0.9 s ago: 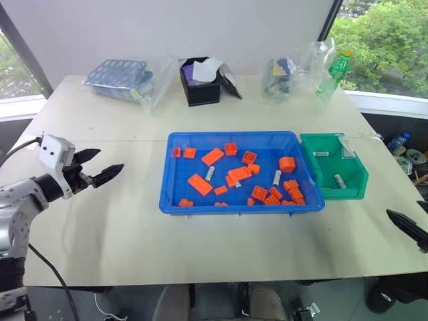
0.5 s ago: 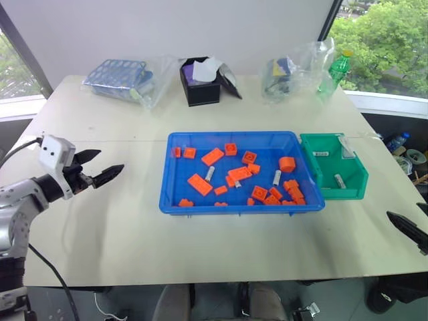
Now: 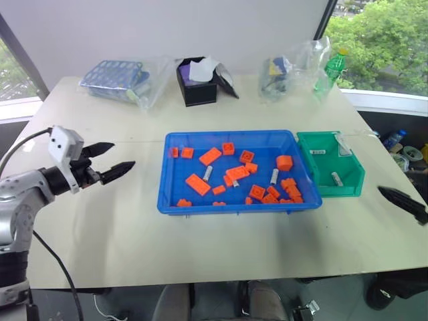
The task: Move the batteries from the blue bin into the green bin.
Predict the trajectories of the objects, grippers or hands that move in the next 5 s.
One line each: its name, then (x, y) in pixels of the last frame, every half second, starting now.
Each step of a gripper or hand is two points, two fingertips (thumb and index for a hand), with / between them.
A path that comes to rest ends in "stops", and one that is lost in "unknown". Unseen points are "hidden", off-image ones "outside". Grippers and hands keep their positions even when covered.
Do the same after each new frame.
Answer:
grey battery: (207, 173) (205, 174) (203, 174) (199, 174) (197, 173) hidden hidden hidden hidden hidden hidden
grey battery: (234, 181) (231, 181) (229, 181) hidden hidden (221, 181) (223, 182) (223, 181) (223, 181) (219, 181) (208, 187)
grey battery: (274, 177) (272, 176) (269, 175) hidden hidden (266, 175) (268, 175) (268, 175) (268, 175) (264, 174) (263, 174)
long orange brick: (237, 173) (235, 173) (233, 173) hidden hidden (226, 173) (228, 173) (228, 173) (227, 173) (224, 173) (225, 163)
small orange brick: (228, 180) (226, 180) (223, 180) (218, 180) (215, 180) (216, 181) (218, 181) (218, 181) (217, 181) (214, 181) (210, 195)
small flat orange brick: (219, 190) (216, 190) (214, 190) (211, 191) (210, 191) (211, 191) (213, 191) (213, 191) (213, 191) (210, 191) (201, 195)
square orange brick: (247, 156) hidden hidden hidden (237, 156) (238, 156) (241, 156) (240, 156) (240, 156) (236, 155) hidden
left gripper: (115, 144)/(136, 162) (127, 146)/(144, 168) (140, 148)/(153, 174) (142, 147)/(155, 174) (146, 148)/(159, 175) (160, 146)/(170, 175) (174, 148)/(182, 178) (179, 150)/(186, 179) (181, 151)/(187, 182) (178, 152)/(186, 184) (177, 150)/(186, 182)
right gripper: (377, 187)/(411, 178) (288, 178)/(309, 163) (198, 169)/(207, 148) (195, 178)/(203, 158) (197, 176)/(204, 159) (220, 141)/(225, 134) (254, 131)/(258, 124) (244, 149)/(251, 130) (227, 170)/(232, 145) (226, 180)/(226, 160) (216, 159)/(218, 151)
human hand: outside outside outside outside (414, 126)/(417, 134) outside outside outside (408, 127)/(412, 137) (375, 115)/(380, 123) (369, 120)/(374, 128)

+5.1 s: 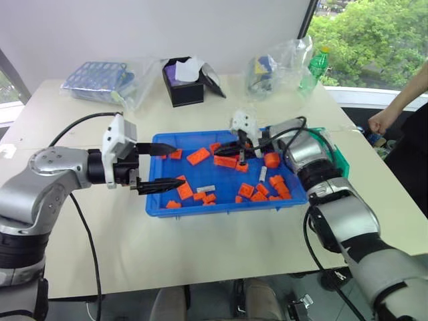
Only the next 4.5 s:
grey battery: (206, 189) (205, 188) (204, 186) (221, 178) (298, 158) (322, 173) hidden hidden hidden (318, 180)
grey battery: (263, 174) hidden hidden hidden (268, 175) (268, 175) (268, 175) (263, 173) (290, 160) (331, 148)
left gripper: (177, 149)/(186, 181) (177, 149)/(186, 181) (178, 150)/(186, 181) (180, 149)/(188, 181) (188, 147)/(195, 178) (195, 145)/(200, 176) (198, 144)/(203, 176) stops
right gripper: (213, 153)/(216, 148) (205, 165)/(207, 160) (205, 182)/(207, 176) (221, 182)/(224, 175) (295, 163)/(302, 160) (307, 159)/(324, 155) (275, 169)/(286, 164) (259, 174)/(265, 169) (285, 161)/(291, 158) (326, 148)/(332, 145)
human hand: (369, 122)/(374, 130) (389, 123)/(393, 131) (405, 126)/(408, 134) (413, 138)/(419, 144) (415, 126)/(419, 137) (408, 119)/(412, 126) (407, 126)/(412, 133) (406, 130)/(410, 138) (402, 128)/(408, 135) (401, 126)/(408, 134)

